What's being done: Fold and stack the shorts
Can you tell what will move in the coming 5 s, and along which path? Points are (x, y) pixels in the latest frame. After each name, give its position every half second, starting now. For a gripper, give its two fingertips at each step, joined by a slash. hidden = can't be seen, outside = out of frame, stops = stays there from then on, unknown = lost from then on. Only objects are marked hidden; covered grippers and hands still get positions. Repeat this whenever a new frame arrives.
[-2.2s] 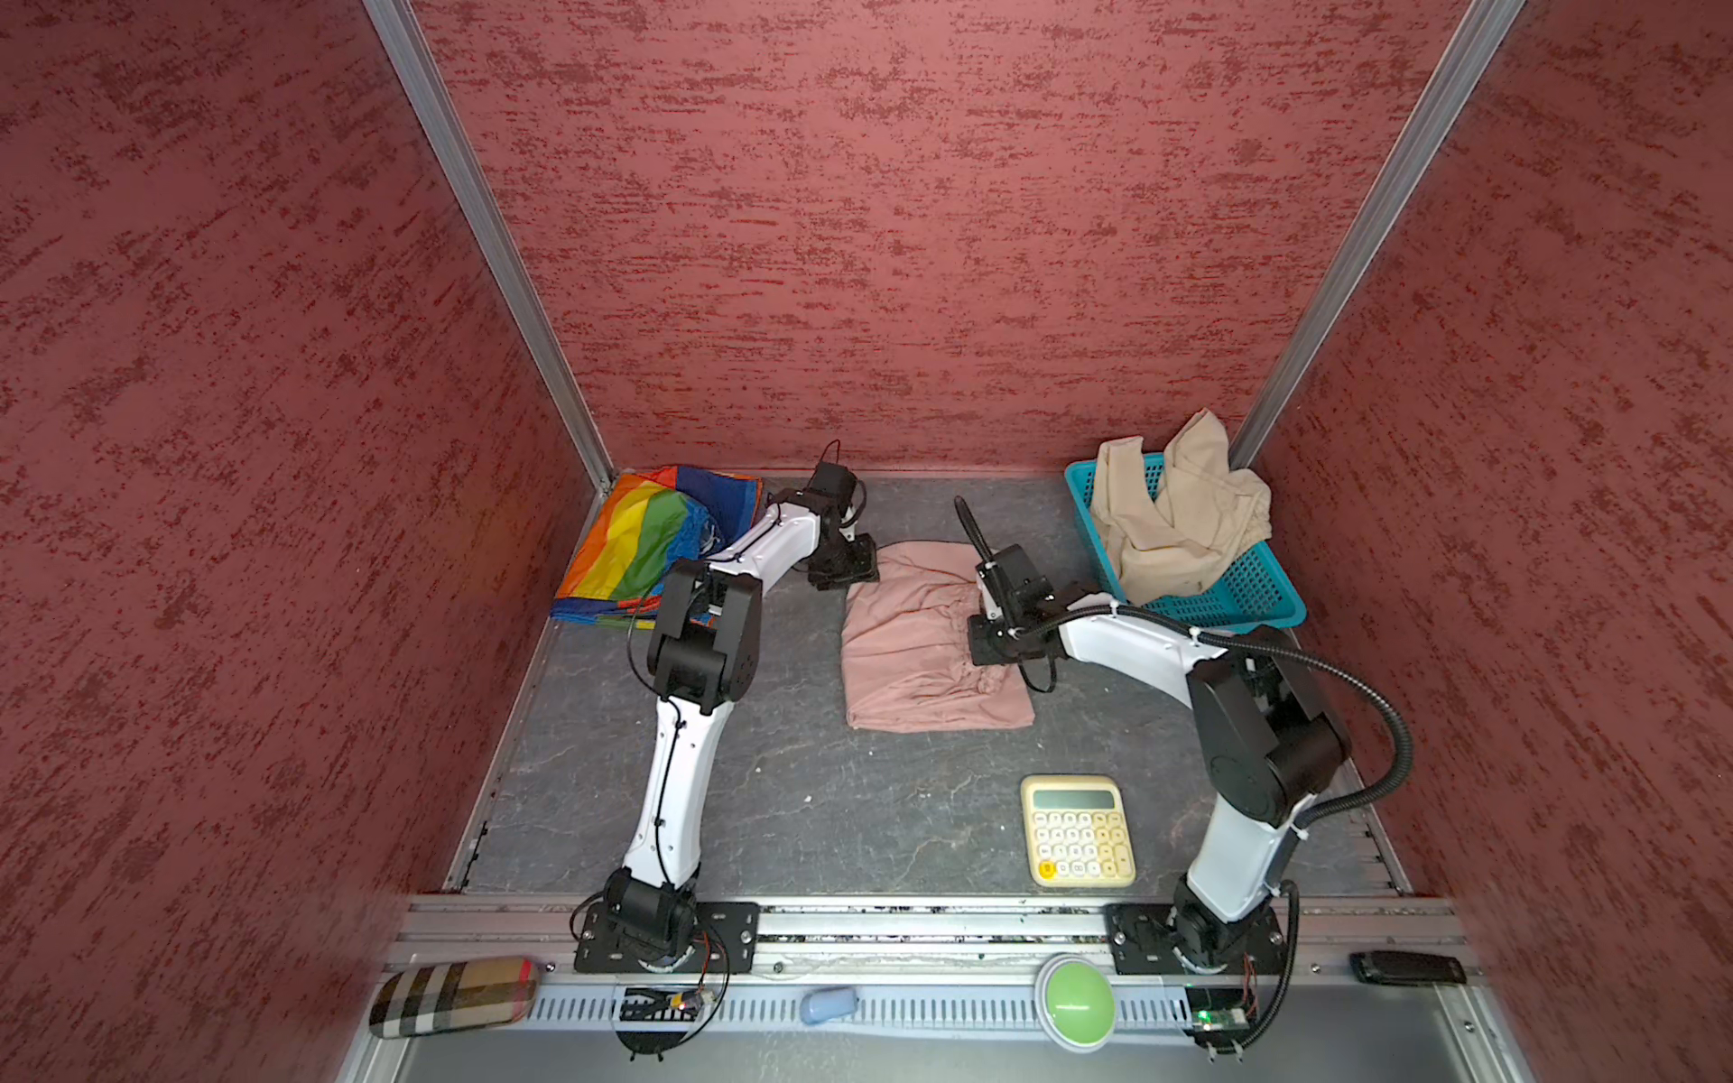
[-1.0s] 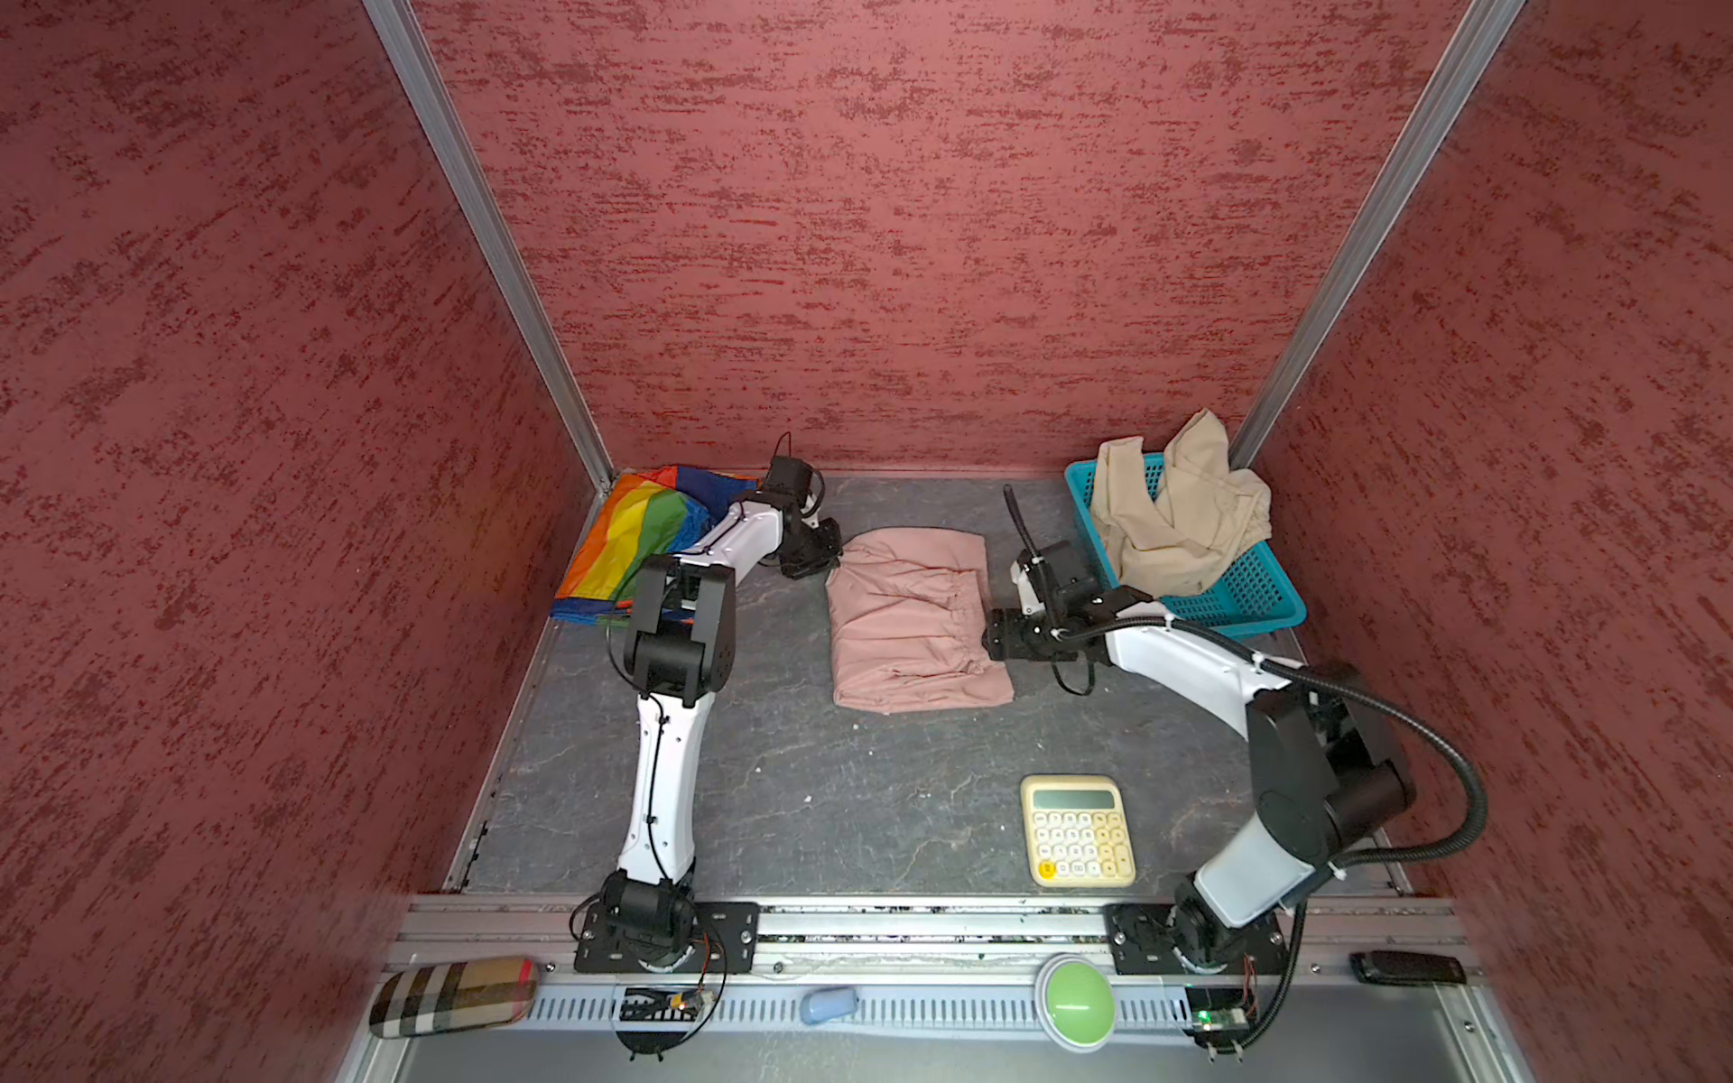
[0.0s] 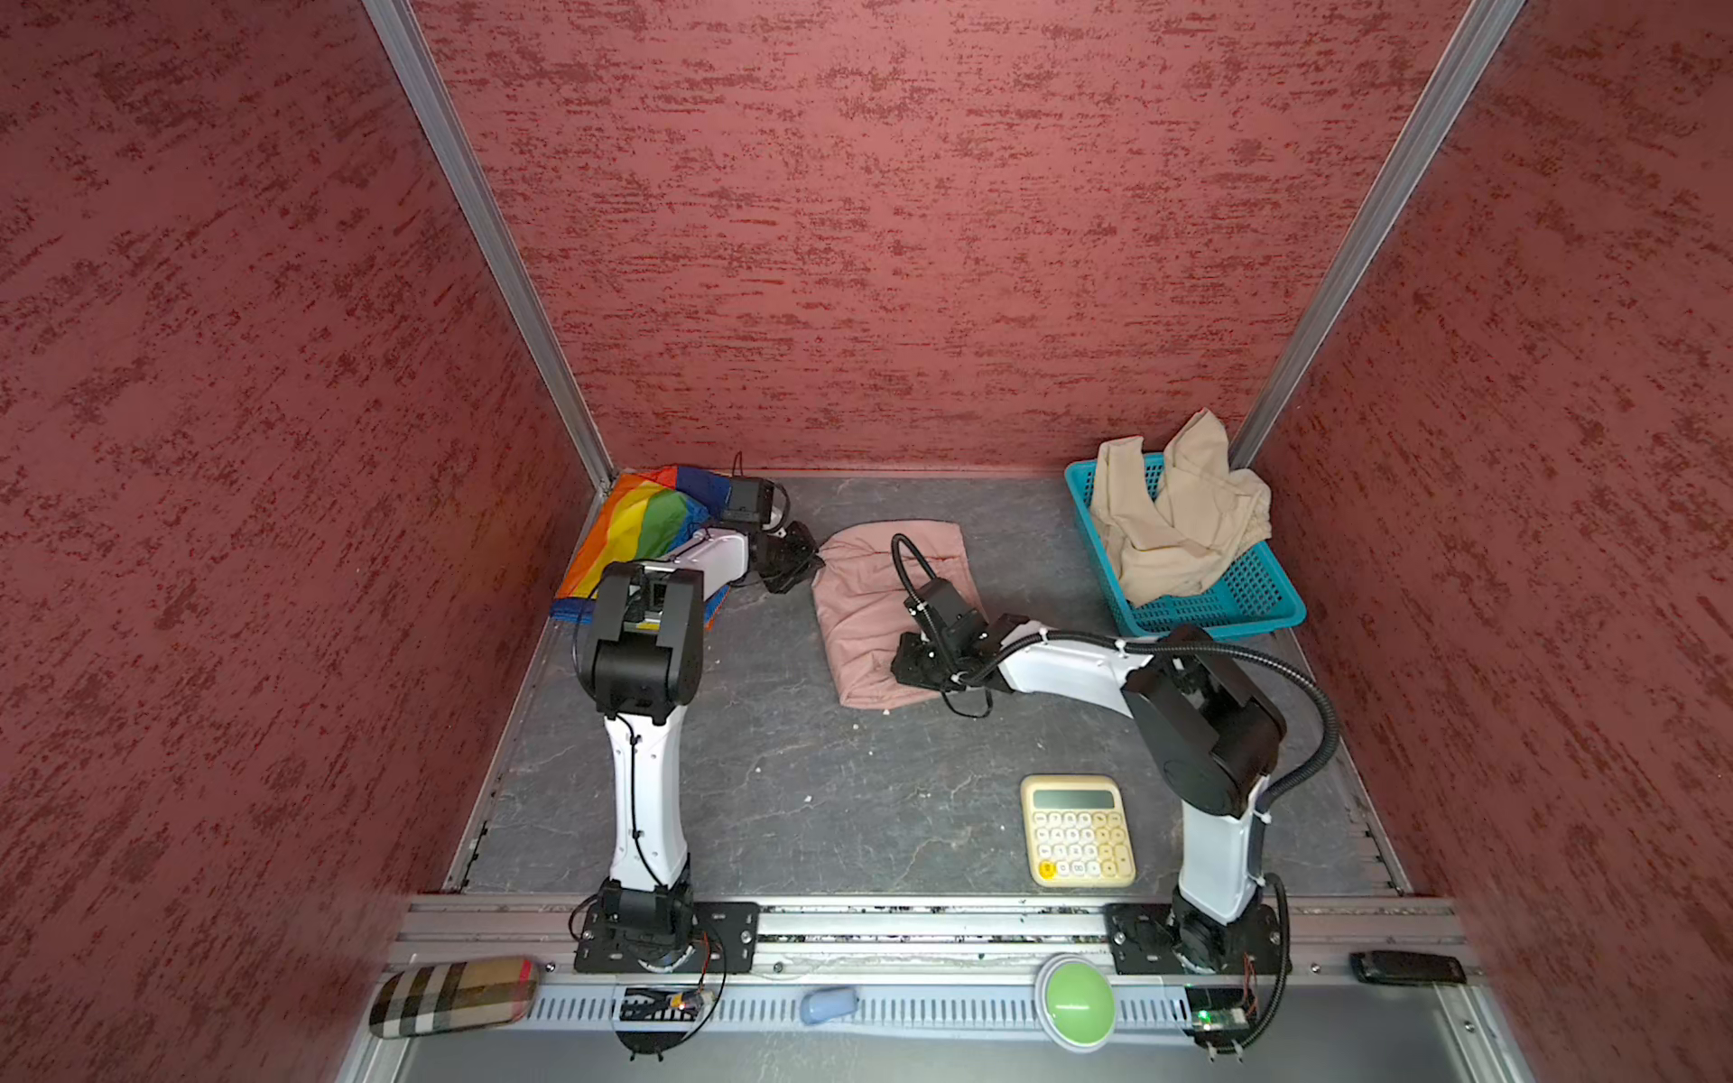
pink shorts: (902, 612) (922, 596) (940, 582) (940, 583) (937, 584) (925, 580) (917, 575) (922, 580) (908, 580) stops
robot's left gripper: (822, 565)/(823, 564) (828, 586)/(829, 585) (837, 582)/(838, 581) (836, 581)/(837, 580) (841, 578)/(842, 577) (810, 568)/(811, 567) (818, 568)/(819, 567) (818, 576)/(819, 575) (813, 576)/(814, 575) (799, 566)/(826, 528) (844, 541)/(865, 496)
robot's right gripper: (897, 665)/(915, 668) (962, 630)/(1001, 638) (926, 678)/(971, 689) (939, 672)/(941, 672) (955, 677)/(957, 678) (968, 685)/(1001, 690) (916, 635)/(952, 640) (948, 657)/(949, 657) (973, 671)/(1006, 672) (884, 571)/(934, 578) (871, 635)/(911, 650)

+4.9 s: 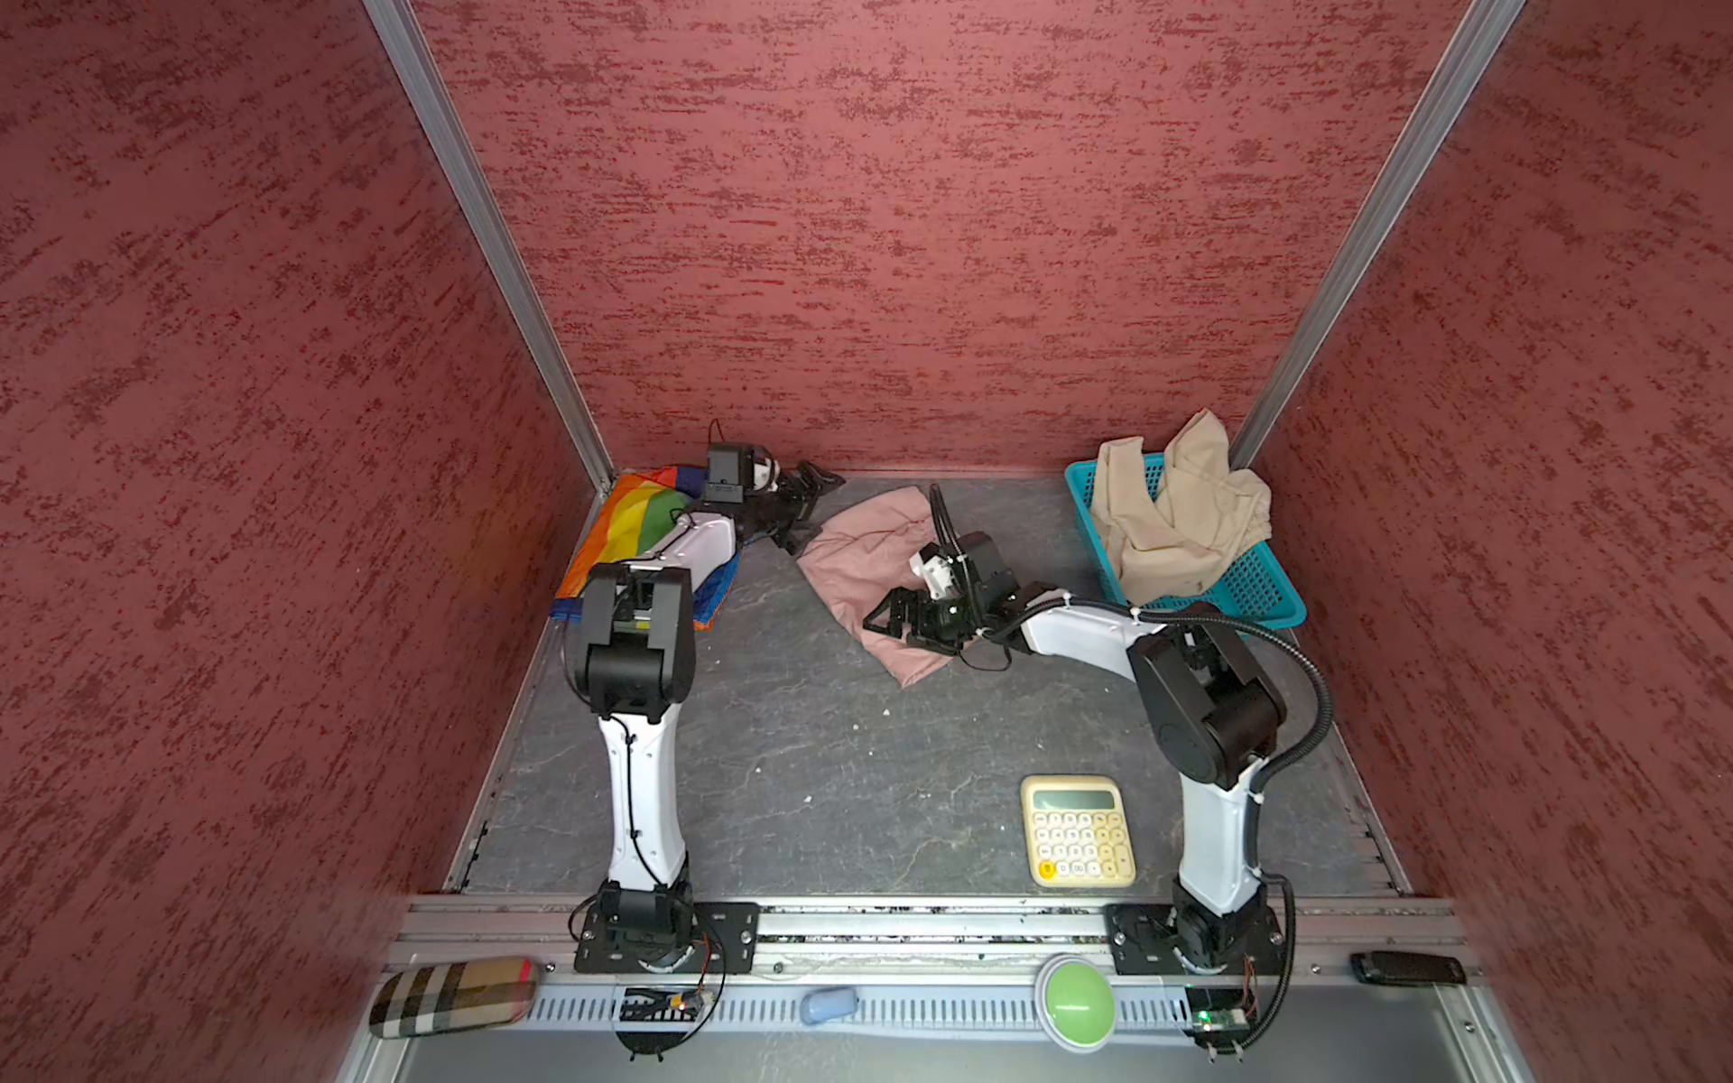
robot's left gripper: (823, 527)/(845, 482) (851, 565)/(870, 519) (833, 551)/(852, 505) (842, 559)/(854, 508) (839, 571)/(851, 523) (838, 567)/(852, 519) (839, 566)/(852, 517) (835, 547)/(853, 501) (802, 550)/(839, 512) (823, 622)/(856, 595) (857, 599)/(858, 598)
robot's right gripper: (867, 622)/(908, 637) (882, 656)/(921, 669) (898, 654)/(939, 667) (843, 652)/(881, 663) (861, 695)/(895, 706) (838, 624)/(871, 632) (865, 642)/(897, 653) (893, 675)/(924, 689) (960, 547)/(1000, 563) (965, 589)/(1007, 606) (970, 591)/(1012, 608)

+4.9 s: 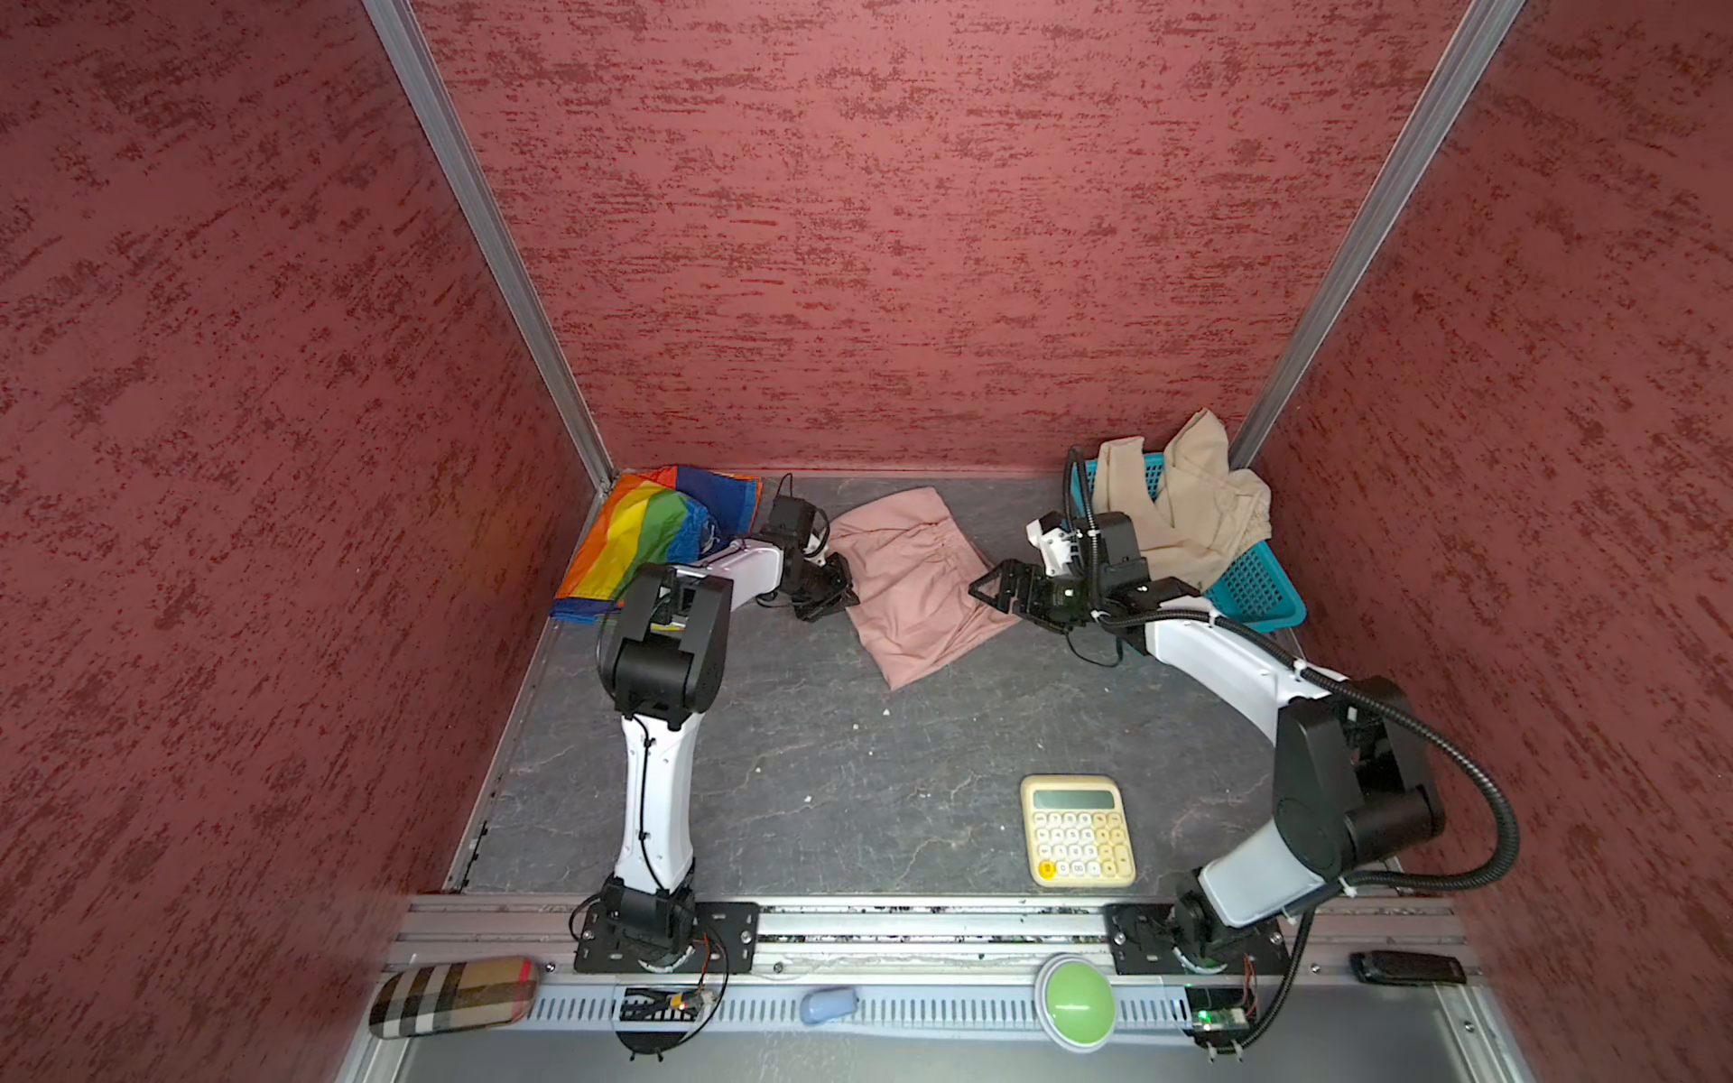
pink shorts: (918, 582) (883, 582) (804, 579) (731, 547) (709, 517) (699, 531) (690, 533) (679, 539) stops
robot's left gripper: (856, 603)/(857, 602) (814, 568)/(816, 568) (748, 538)/(750, 539) (697, 481)/(699, 482) (668, 454)/(670, 455) (648, 478)/(650, 479) (639, 482)/(641, 482) (588, 481)/(634, 501) (632, 380)/(709, 395) (942, 449)/(997, 476) (980, 479)/(1032, 510)
robot's right gripper: (971, 589)/(1012, 606) (970, 588)/(1009, 606) (908, 574)/(948, 584) (877, 572)/(916, 581) (871, 566)/(910, 576) (869, 573)/(908, 584) (860, 575)/(899, 586) (858, 583)/(898, 595) (918, 539)/(965, 550) (1158, 485)/(1212, 518) (1158, 543)/(1186, 564)

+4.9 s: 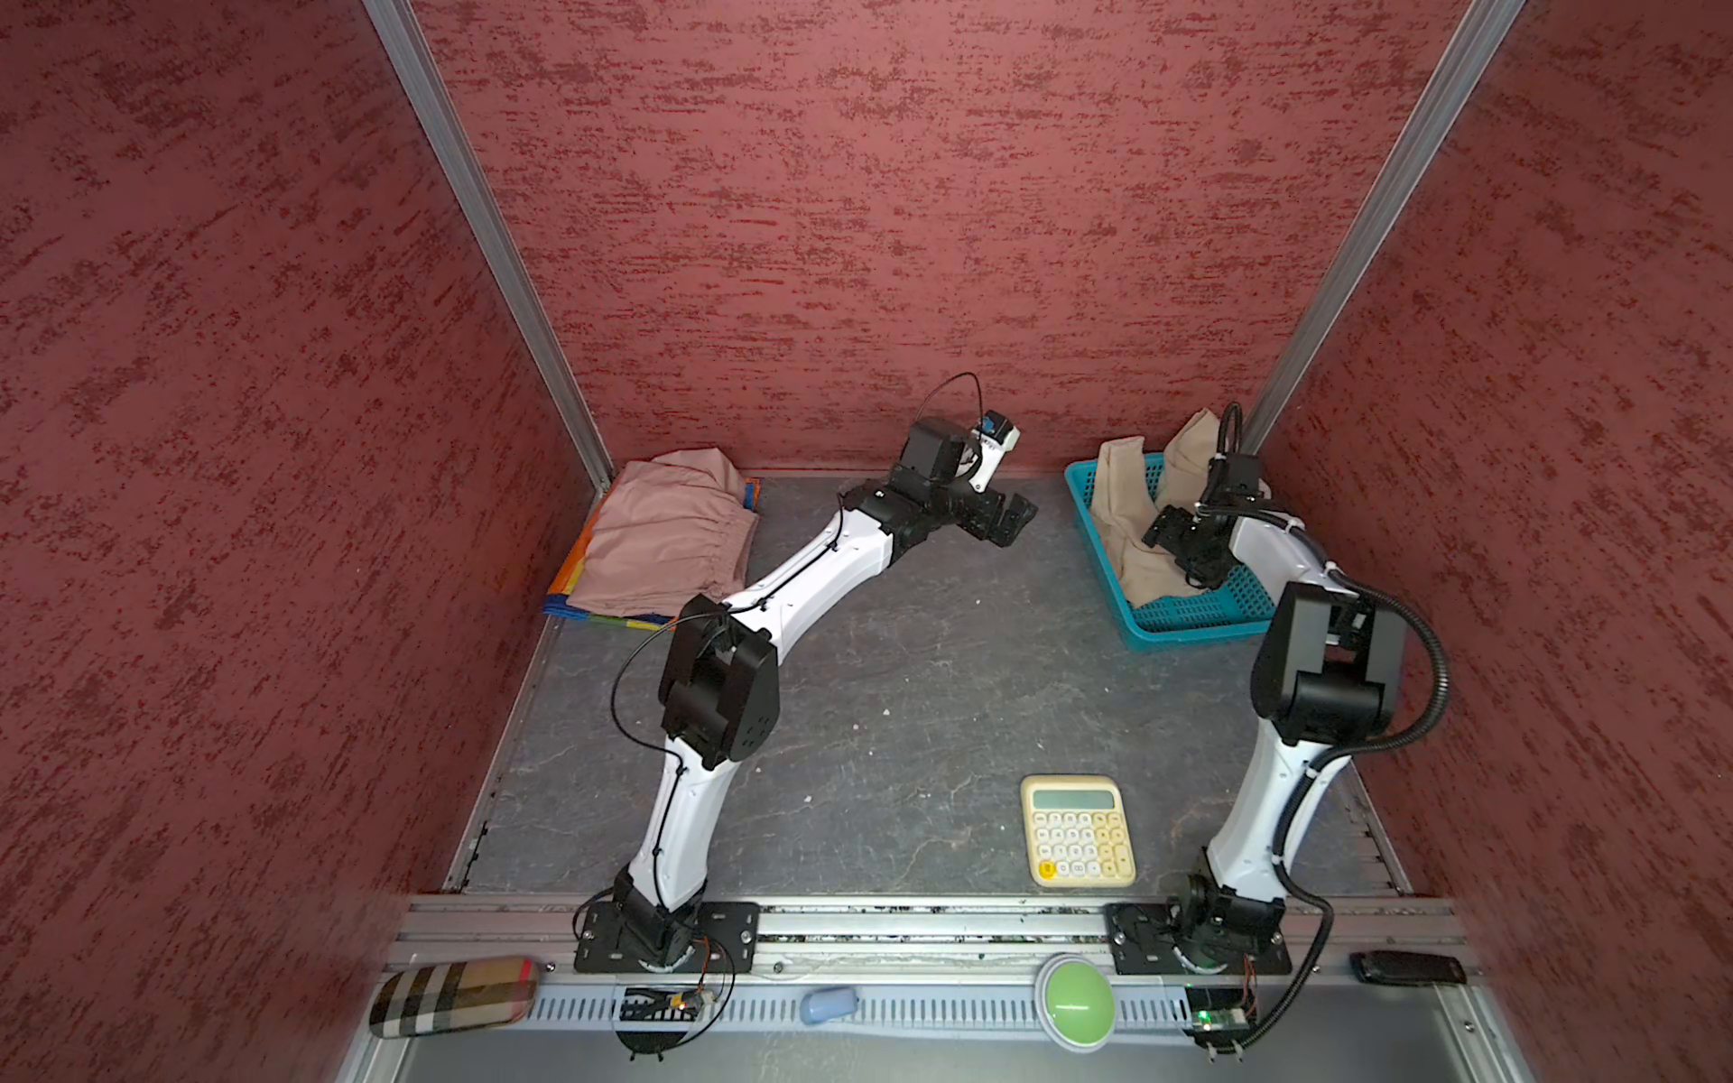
beige drawstring shorts: (1173, 514) (1173, 514) (1012, 501) (877, 584) (877, 590) (795, 618) (796, 634) (802, 636) (799, 630) (940, 547) (993, 545)
robot's left gripper: (983, 481)/(1035, 511) (969, 449)/(1026, 480) (760, 418)/(828, 408) (767, 512)/(822, 488) (828, 578)/(879, 553) (783, 582)/(828, 546) (802, 582)/(846, 546) (838, 613)/(884, 579) (837, 612)/(883, 579) (865, 601)/(912, 571) (792, 572)/(832, 533)
robot's right gripper: (1153, 540)/(1194, 569) (1168, 503)/(1168, 503) (998, 328)/(999, 328) (955, 556)/(1006, 569) (943, 592)/(988, 611) (856, 611)/(861, 612) (925, 623)/(977, 628) (930, 664)/(968, 667) (929, 617)/(930, 617) (992, 435)/(994, 435) (886, 457)/(887, 457)

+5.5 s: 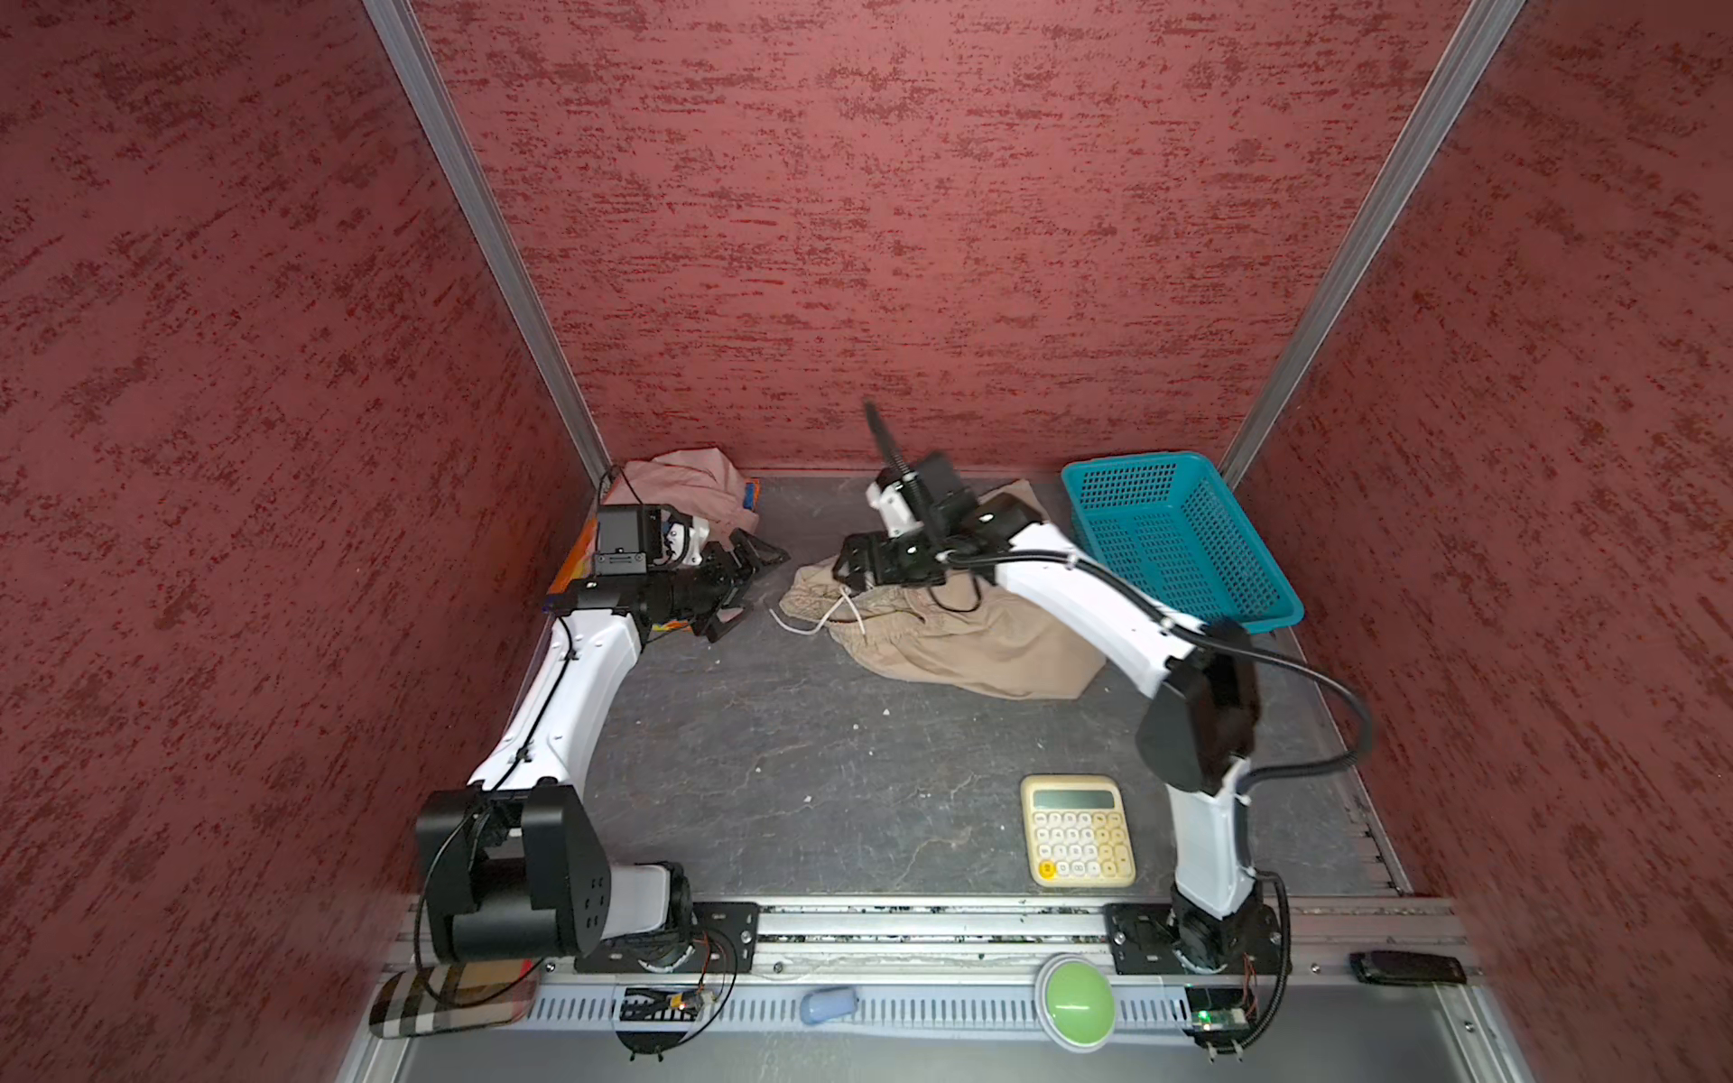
beige drawstring shorts: (967, 606) (967, 606) (967, 606) (967, 606) (969, 605) (956, 596) (926, 587) (900, 582) (907, 602) (913, 620) (913, 620)
robot's left gripper: (756, 605)/(788, 557) (813, 622)/(849, 578) (846, 598)/(885, 558) (925, 645)/(966, 617) (923, 626)/(940, 610) (894, 559)/(896, 556) (819, 583)/(820, 581) (799, 559)/(800, 556) (778, 577)/(778, 573) (738, 617)/(749, 560) (752, 585)/(784, 536)
robot's right gripper: (839, 571)/(895, 570) (996, 610)/(1047, 623) (986, 668)/(987, 668) (1012, 630)/(1046, 638) (1011, 622)/(1061, 635) (1015, 621)/(1070, 638) (982, 607)/(1027, 636) (973, 567)/(974, 567) (1034, 569)/(1035, 570) (1014, 567)/(1072, 577) (954, 544)/(1003, 559)

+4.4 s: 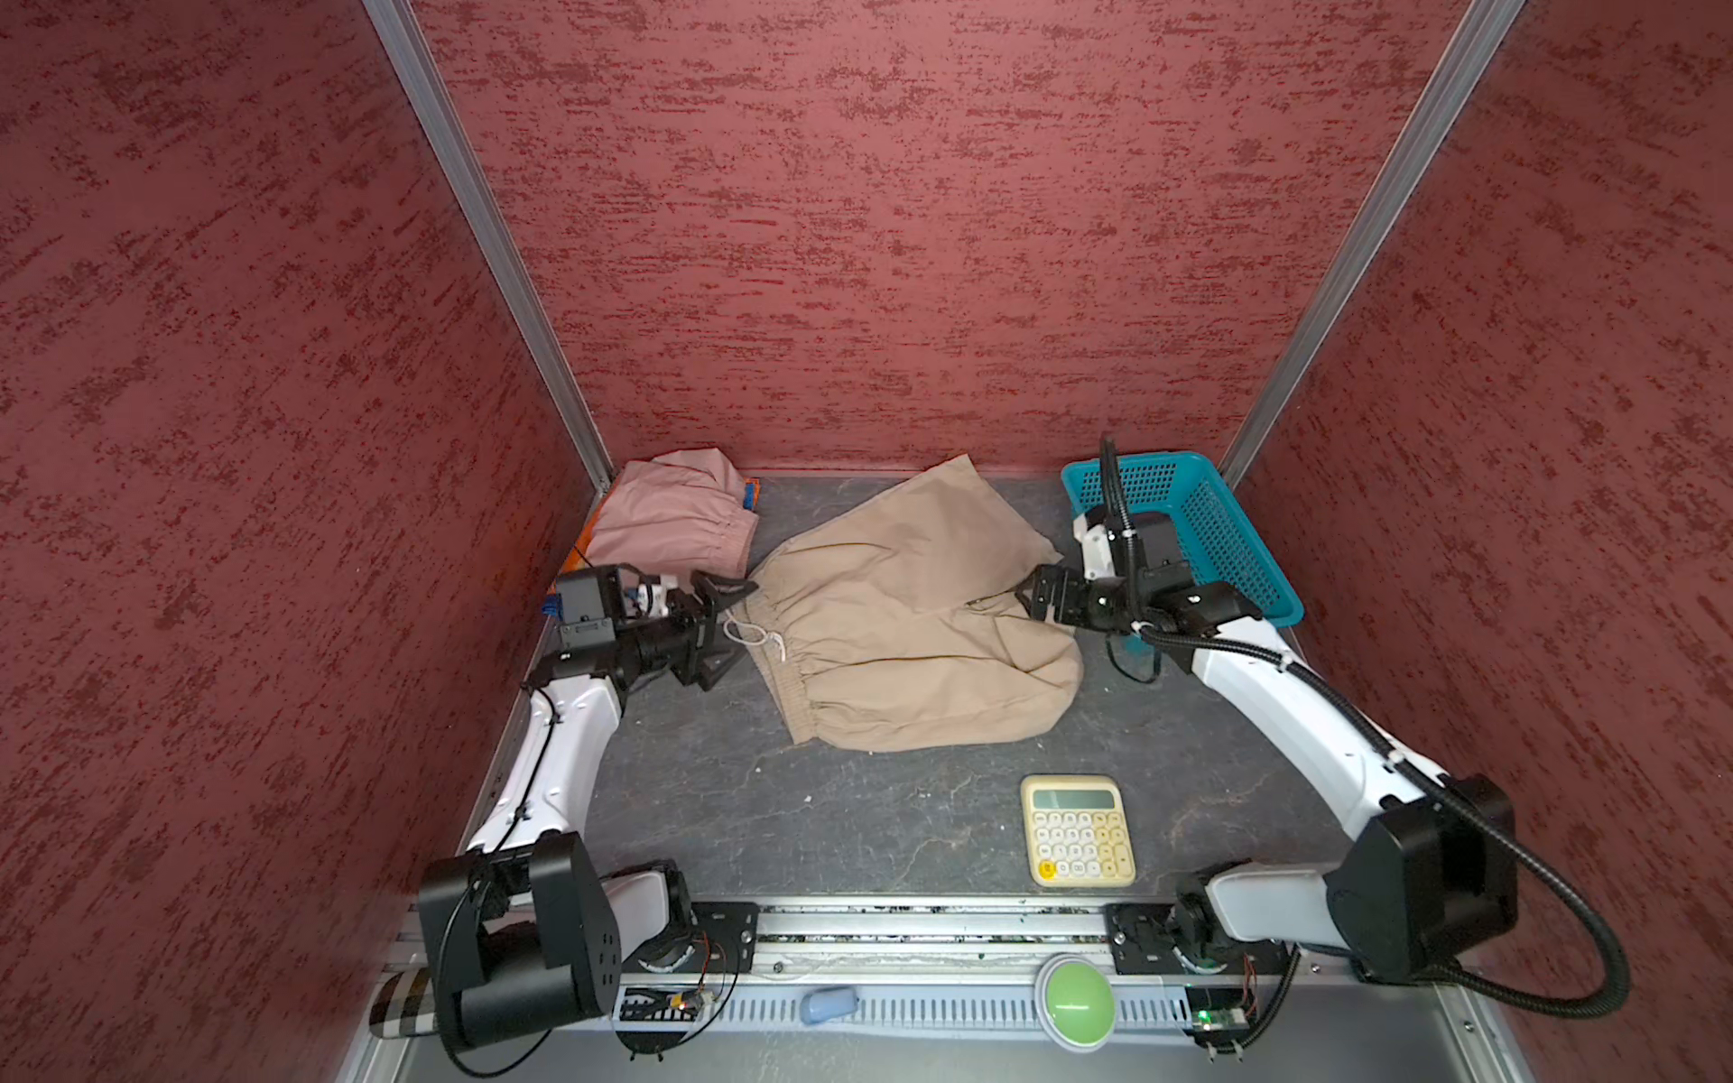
beige drawstring shorts: (913, 620) (913, 620) (913, 620) (913, 620) (913, 620) (913, 620) (914, 617) (918, 618) (922, 624) (921, 634) (923, 663)
robot's left gripper: (746, 648)/(756, 589) (748, 594)/(773, 542) (790, 599)/(813, 540) (787, 593)/(775, 537) (771, 599)/(762, 563) (757, 594)/(747, 563) (757, 598)/(755, 591) (776, 532)/(776, 529) (787, 604)/(788, 602) (776, 615)/(778, 613) (781, 643)/(783, 642)
robot's right gripper: (1017, 594)/(1075, 604) (955, 543)/(1003, 558) (949, 527)/(996, 541) (949, 545)/(996, 558) (951, 543)/(997, 555) (952, 549)/(999, 560) (953, 548)/(999, 560) (976, 499)/(1025, 516) (976, 527)/(1023, 548) (991, 575)/(1039, 598) (986, 497)/(1030, 529)

